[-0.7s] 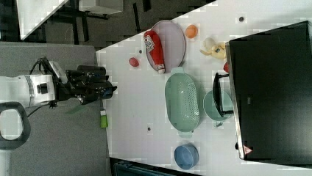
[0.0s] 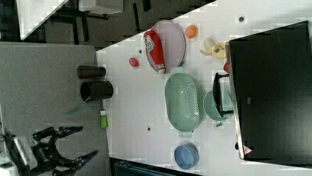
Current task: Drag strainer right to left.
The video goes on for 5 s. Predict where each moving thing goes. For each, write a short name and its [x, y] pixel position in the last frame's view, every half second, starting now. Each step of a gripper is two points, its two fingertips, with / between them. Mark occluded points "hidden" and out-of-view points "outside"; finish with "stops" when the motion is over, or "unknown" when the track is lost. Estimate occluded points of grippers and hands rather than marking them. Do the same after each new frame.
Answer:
green oval strainer: [182, 102] [182, 102] [182, 102] [182, 102] [181, 102] [178, 102] [170, 103] [155, 108] [144, 110] [138, 110] [132, 109]
black robot gripper: [83, 128]/[98, 151] [120, 115]/[130, 137] [157, 102]/[163, 123] [181, 93]/[185, 113] [183, 95]/[186, 114] [181, 97]/[183, 115] [170, 96]/[172, 115] [154, 100]/[156, 118] [143, 103]/[145, 120] [138, 103]/[140, 120] [133, 103]/[134, 119]

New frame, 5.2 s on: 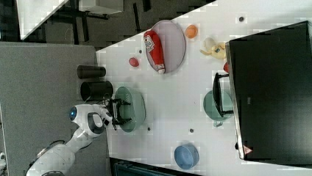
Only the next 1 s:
black robot gripper: [131, 104]/[132, 119] [125, 103]/[127, 118] [119, 102]/[121, 117]

